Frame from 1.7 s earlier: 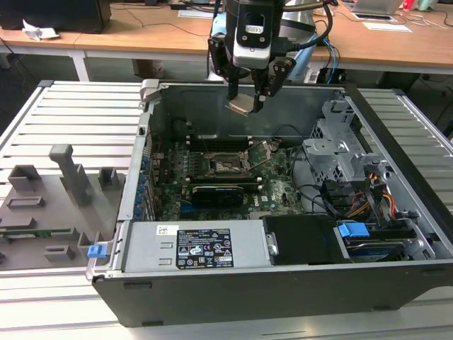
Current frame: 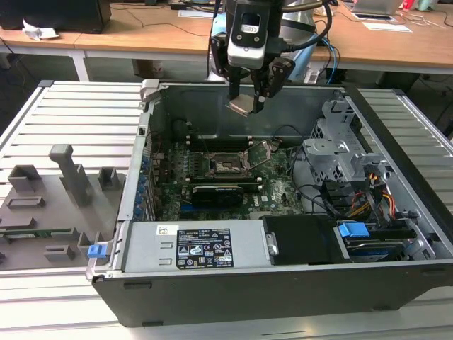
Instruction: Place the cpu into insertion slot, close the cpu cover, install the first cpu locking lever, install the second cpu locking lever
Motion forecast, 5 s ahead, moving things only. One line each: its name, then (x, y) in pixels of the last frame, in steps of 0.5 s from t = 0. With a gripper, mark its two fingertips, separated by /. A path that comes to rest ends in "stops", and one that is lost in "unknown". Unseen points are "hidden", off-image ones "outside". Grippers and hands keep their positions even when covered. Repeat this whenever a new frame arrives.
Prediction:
silver CPU chip: (243, 105) (243, 105) (243, 105) (243, 105) (243, 106) (244, 106) (245, 107) (245, 109) (245, 110) (245, 112) (244, 115)
gripper: (256, 113)/(235, 102) (256, 113)/(236, 102) (256, 113)/(236, 102) (256, 114)/(237, 102) (256, 114)/(238, 102) (256, 115)/(239, 103) (255, 118)/(241, 104) (254, 120)/(242, 106) (254, 122)/(244, 107) (253, 124)/(245, 108) (249, 127)/(243, 111)

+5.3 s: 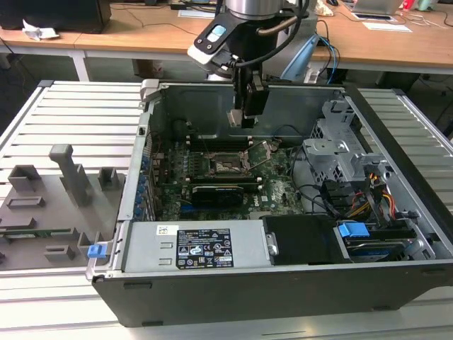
silver CPU chip: (242, 118) (240, 122) (240, 124) (240, 125) (239, 125) (239, 126) (239, 127) stops
gripper: (247, 129)/(241, 114) (246, 133)/(240, 118) (245, 135)/(240, 120) (245, 136)/(240, 121) (245, 137)/(240, 122) (245, 138)/(239, 123) stops

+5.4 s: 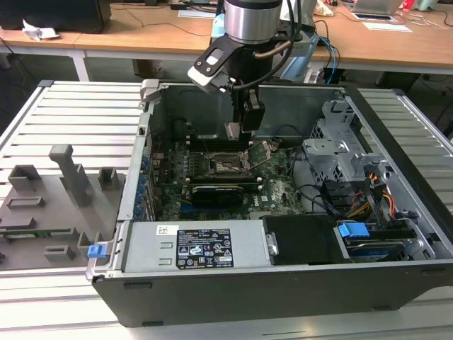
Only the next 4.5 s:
silver CPU chip: (239, 130) (239, 131) (239, 132) (238, 134) (238, 135) (238, 136) (237, 137) (237, 138) stops
gripper: (244, 142)/(239, 126) (244, 143)/(239, 127) (244, 143)/(239, 128) (244, 145)/(239, 130) (243, 147)/(239, 132) (242, 148)/(239, 133) (242, 149)/(239, 134) stops

